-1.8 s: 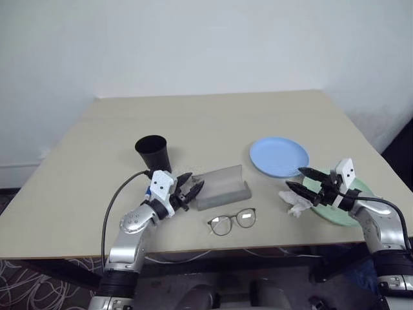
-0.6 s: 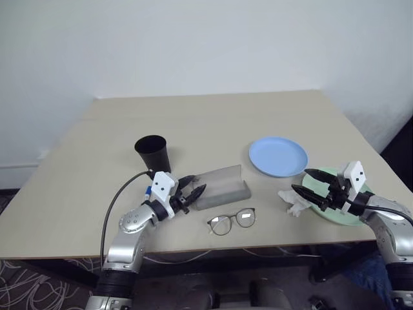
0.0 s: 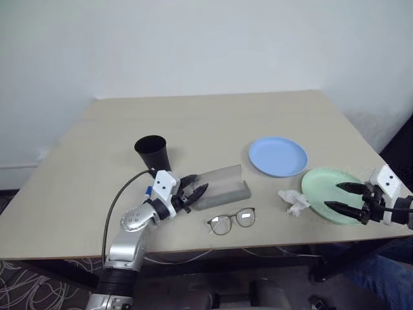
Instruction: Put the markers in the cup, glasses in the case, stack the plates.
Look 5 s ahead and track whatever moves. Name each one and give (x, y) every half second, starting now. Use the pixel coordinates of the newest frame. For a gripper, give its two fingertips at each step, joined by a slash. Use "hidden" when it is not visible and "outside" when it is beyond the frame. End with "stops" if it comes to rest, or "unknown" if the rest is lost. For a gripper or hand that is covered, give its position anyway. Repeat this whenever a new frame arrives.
green plate: (339, 196) (339, 196) (336, 192) (340, 180) (326, 146) (285, 149) (275, 153) stops
crumpled white tissue: (295, 202) (295, 202) (293, 201) (292, 201) (292, 201) (292, 201) (292, 201) (292, 201) (293, 201) (297, 201) (286, 166)
left gripper: (197, 175)/(208, 183) (210, 178)/(220, 189) (216, 180)/(226, 191) (216, 179)/(226, 190) (217, 176)/(226, 188) (216, 175)/(226, 186) (216, 174)/(226, 185) (217, 173)/(228, 185) stops
right gripper: (336, 185)/(324, 203) (325, 193)/(312, 208) (316, 197)/(309, 204) (317, 186)/(314, 188) (306, 156)/(303, 160) (275, 161)/(272, 165) (267, 160)/(264, 171) (279, 172)/(277, 183) (290, 185)/(289, 197) (292, 193)/(288, 201) (282, 156)/(279, 162)

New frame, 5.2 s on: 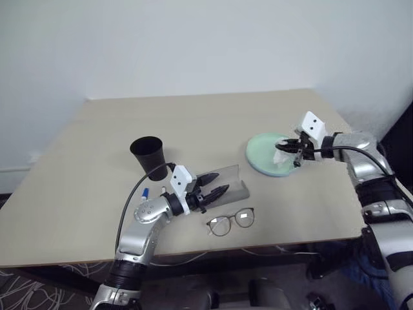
green plate: (274, 154) (274, 154) (272, 154) (272, 154) (272, 154) (268, 153) stops
crumpled white tissue: (282, 152) (274, 153) (272, 153) (272, 153) (270, 153) (267, 152) stops
dark-framed eyeglasses: (230, 222) (230, 222) (229, 222) (229, 222) (229, 222) (226, 221) (229, 222) (231, 203) (225, 179) (214, 181) (214, 188)
left gripper: (219, 174)/(229, 185) (219, 173)/(229, 185) (225, 179)/(231, 192) (228, 197)/(230, 212) (228, 209)/(227, 225) (226, 216)/(226, 222) (230, 216)/(229, 220) (232, 200)/(230, 203) (226, 176)/(224, 180) (215, 181)/(214, 184) (215, 190)/(213, 193)
right gripper: (279, 141)/(275, 146) (283, 139)/(273, 152) (270, 162)/(267, 177) (262, 178)/(259, 192) (259, 182)/(255, 197) (259, 183)/(254, 197) (258, 183)/(253, 197) (260, 182)/(254, 196) (260, 182)/(255, 196) (259, 185)/(255, 199) (259, 187)/(255, 201)

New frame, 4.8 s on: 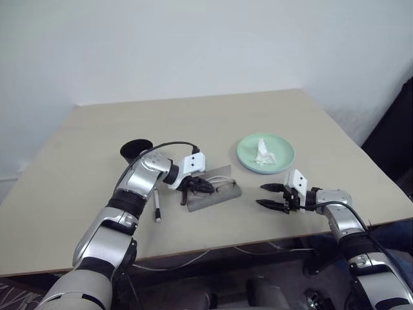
gray glasses case: (212, 189) (213, 190) (214, 191) (214, 191) (214, 192) (215, 196) (216, 198) (215, 199) (213, 199) stops
left gripper: (214, 189)/(213, 192) (215, 192)/(214, 196) (219, 181)/(220, 191) (220, 160)/(220, 167) (216, 165)/(216, 167) (217, 186)/(216, 189) (221, 191)/(220, 194) (203, 189)/(208, 191) (171, 188)/(186, 189) (138, 187)/(164, 187) (149, 191)/(160, 190)
right gripper: (259, 187)/(256, 201) (259, 187)/(255, 201) (259, 187)/(255, 201) (258, 188)/(255, 202) (258, 187)/(254, 201) (258, 186)/(254, 201) (257, 184)/(252, 199) (255, 182)/(251, 197) stops

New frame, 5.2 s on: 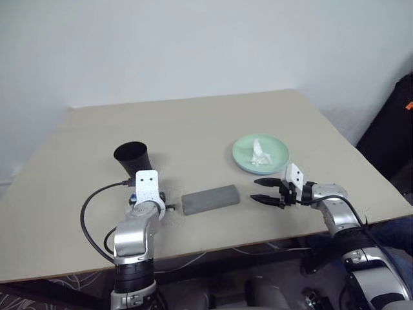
black-capped marker: hidden (164, 189) (147, 125) (134, 127) hidden hidden hidden (137, 167) (137, 167) hidden (137, 167)
blue-capped marker: (129, 216) (127, 218) hidden hidden hidden hidden hidden (122, 220) (119, 220) (137, 175) (128, 121)
left gripper: (154, 192)/(158, 192) (165, 174)/(170, 174) (145, 107)/(151, 108) (128, 108)/(139, 109) (120, 109)/(144, 113) (120, 144)/(142, 147) (121, 179)/(140, 181) (121, 204)/(138, 205) (124, 205)/(130, 207) (142, 159)/(149, 160) (125, 103)/(134, 105)
right gripper: (254, 181)/(250, 196) (254, 180)/(250, 195) (253, 178)/(249, 192) (254, 177)/(249, 192) (253, 177)/(249, 192) (249, 176)/(246, 192) (245, 176)/(243, 192) stops

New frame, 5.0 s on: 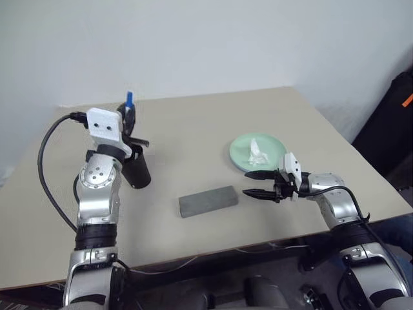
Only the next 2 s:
blue-capped marker: (128, 121) (126, 124) hidden (134, 161) (134, 161)
left gripper: (125, 103)/(134, 105) (121, 105)/(133, 107) (119, 114)/(145, 120) (145, 157)/(165, 167) (156, 178)/(173, 191)
right gripper: (245, 174)/(242, 191) (241, 162)/(239, 179) (244, 162)/(241, 179) (254, 166)/(250, 181) (261, 168)/(257, 183)

